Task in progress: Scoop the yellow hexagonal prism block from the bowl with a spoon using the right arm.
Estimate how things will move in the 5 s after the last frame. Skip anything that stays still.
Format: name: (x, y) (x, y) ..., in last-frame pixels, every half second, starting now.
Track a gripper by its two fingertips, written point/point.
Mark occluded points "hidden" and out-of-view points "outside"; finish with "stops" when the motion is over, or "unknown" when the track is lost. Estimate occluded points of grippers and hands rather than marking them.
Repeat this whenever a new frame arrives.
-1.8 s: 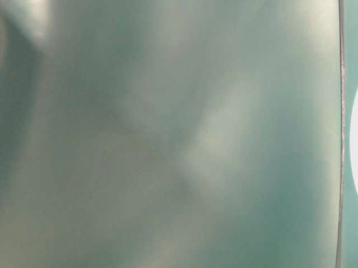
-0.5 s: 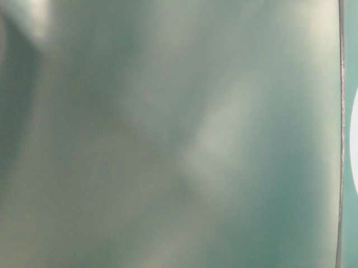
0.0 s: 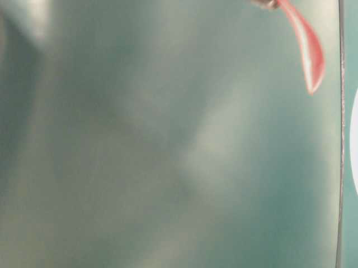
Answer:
red plastic spoon: (301, 32) (317, 70) (346, 72) (356, 67) (356, 92) (354, 113) (352, 126) (345, 136) (335, 146) (286, 138) (227, 124)
yellow hexagonal prism block: hidden hidden hidden hidden hidden hidden hidden hidden (355, 208) (300, 186) (231, 158)
black robot gripper: (272, 8)/(277, 4) (290, 54)/(294, 46) (331, 72)/(335, 67) (357, 76)/(357, 70) (357, 98)/(357, 93) (357, 118)/(357, 112) (356, 130)/(357, 125) (344, 138)/(347, 132) (325, 144)/(329, 138) (274, 127)/(279, 121) (214, 104)/(221, 99)

